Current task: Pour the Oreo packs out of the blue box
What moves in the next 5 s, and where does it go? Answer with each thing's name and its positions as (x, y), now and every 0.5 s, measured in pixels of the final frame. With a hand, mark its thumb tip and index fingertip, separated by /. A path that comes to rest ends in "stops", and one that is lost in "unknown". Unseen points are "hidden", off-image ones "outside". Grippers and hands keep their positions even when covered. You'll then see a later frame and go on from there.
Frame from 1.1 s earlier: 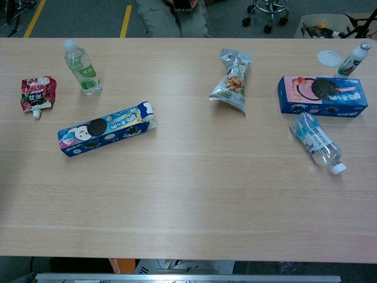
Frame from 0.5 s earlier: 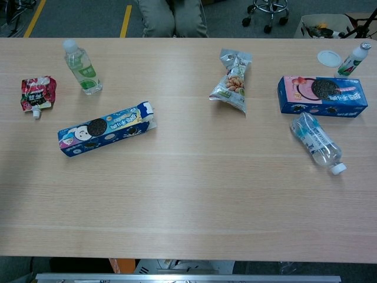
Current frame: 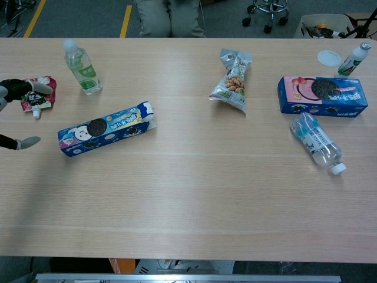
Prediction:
long blue Oreo box: (106, 129) (106, 129) (106, 129) (106, 129) (109, 125) (114, 116) (126, 104) (130, 78) (119, 73) (113, 84) (107, 97)
small dark blue Oreo pack: hidden hidden hidden hidden hidden hidden hidden (180, 112) (196, 117) (203, 122) (203, 122)
left robot hand: (40, 139)/(52, 91) (62, 156)/(84, 101) (67, 160)/(90, 112) (74, 158)/(86, 119) (81, 147)/(84, 117) (82, 131)/(90, 102) (95, 112)/(106, 82) (99, 86)/(106, 50) (90, 82)/(96, 45) (83, 92)/(88, 56) (76, 102)/(79, 67)

